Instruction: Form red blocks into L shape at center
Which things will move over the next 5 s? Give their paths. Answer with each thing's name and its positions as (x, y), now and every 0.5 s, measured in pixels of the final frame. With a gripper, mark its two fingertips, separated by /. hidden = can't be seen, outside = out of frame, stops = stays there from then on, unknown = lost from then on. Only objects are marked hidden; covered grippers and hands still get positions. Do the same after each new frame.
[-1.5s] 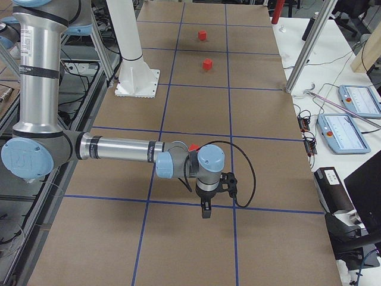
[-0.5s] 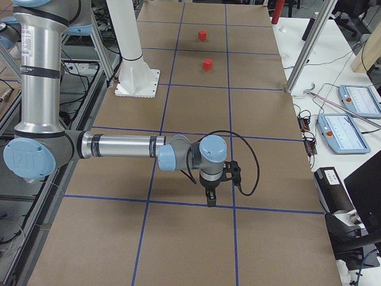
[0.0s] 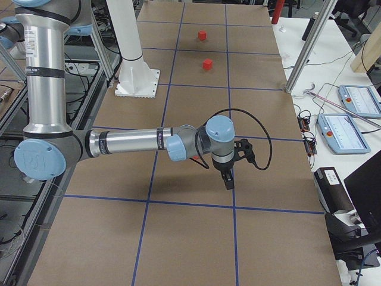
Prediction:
red cube: (193, 151) (193, 151) (193, 151) (193, 151) (193, 151) (195, 146) (197, 138) (199, 130) (205, 112) (210, 92) (207, 86)
robot's right gripper: (221, 168)/(227, 187) (223, 158)/(230, 176) (214, 136)/(216, 153) (206, 136)/(202, 151) (201, 137)/(196, 150) (200, 141)/(195, 154) (199, 145)/(194, 156) (199, 139)/(197, 147) (209, 107)/(209, 115) (211, 85)/(212, 92) (210, 77)/(211, 83)

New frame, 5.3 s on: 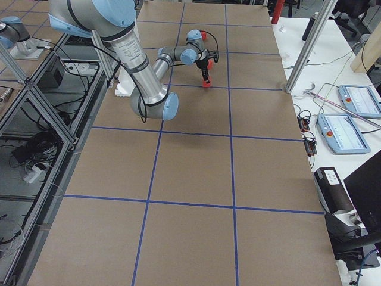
robot's left gripper: outside outside outside outside outside outside outside (232, 0)/(227, 6) (231, 17)/(225, 22) (223, 36)/(218, 39) (215, 50)/(210, 55)
robot's right gripper: (209, 78)/(209, 83) (207, 79)/(207, 83) (207, 79)/(207, 84) (207, 80)/(207, 85) (206, 80)/(206, 85) (206, 79)/(206, 85) (208, 74)/(207, 82) (228, 76)/(228, 87) (245, 109)/(251, 122) (231, 156)/(237, 175) (209, 181)/(214, 202)

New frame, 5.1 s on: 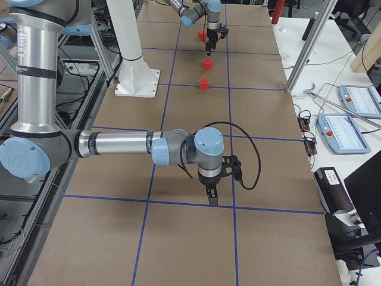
red cube: (207, 64) (207, 64) (207, 64) (207, 64) (211, 69) (215, 74) (216, 78) (213, 82) (211, 83) stops
robot's left gripper: (214, 51)/(209, 57) (210, 61)/(205, 68) (210, 64)/(205, 70) (209, 67)/(206, 71) (210, 65)/(207, 69) (216, 72)/(215, 76) (217, 79)/(217, 84) (213, 83)/(214, 88) (213, 83)/(213, 88) (211, 84)/(212, 89) (209, 85)/(210, 90)

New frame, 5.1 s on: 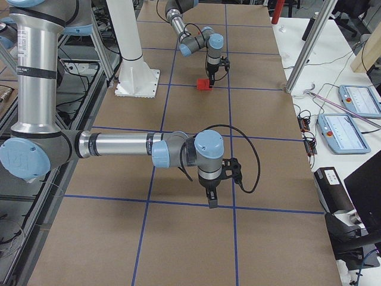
robot's left gripper: (209, 85)/(209, 90) (209, 85)/(209, 90) (209, 85)/(209, 90) (209, 85)/(209, 90) (209, 85)/(209, 90) (209, 85)/(209, 90) (209, 84)/(209, 90) (210, 83)/(209, 90) (213, 71)/(211, 79) (215, 46)/(211, 53) (212, 31)/(206, 36)

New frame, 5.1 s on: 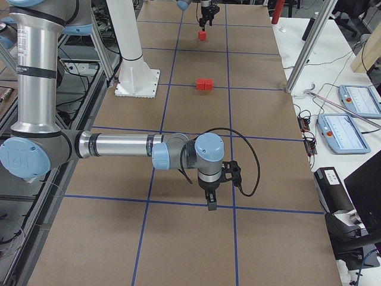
red cube: (202, 35) (202, 35) (202, 35) (202, 35) (202, 35) (203, 36) (205, 38) (213, 42) (219, 48) (217, 57) (212, 67)
robot's left gripper: (211, 30)/(205, 36) (207, 31)/(200, 35) (205, 33)/(197, 36) (205, 34)/(196, 36) (206, 35)/(197, 37) (205, 37)/(199, 39) (205, 39)/(200, 40) (214, 43)/(208, 44) (222, 48)/(216, 50) (222, 57)/(215, 58) (213, 67)/(206, 68)

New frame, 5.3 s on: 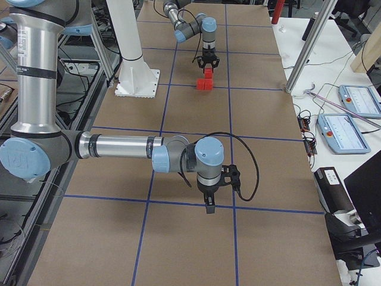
robot's left gripper: (211, 74)/(203, 74) (211, 79)/(204, 79) (211, 80)/(203, 80) (211, 80)/(203, 80) (210, 80)/(203, 80) (210, 81)/(203, 81) (210, 82)/(203, 82) (211, 82)/(203, 82) (214, 80)/(202, 80) (217, 72)/(204, 73) (230, 55)/(218, 58)

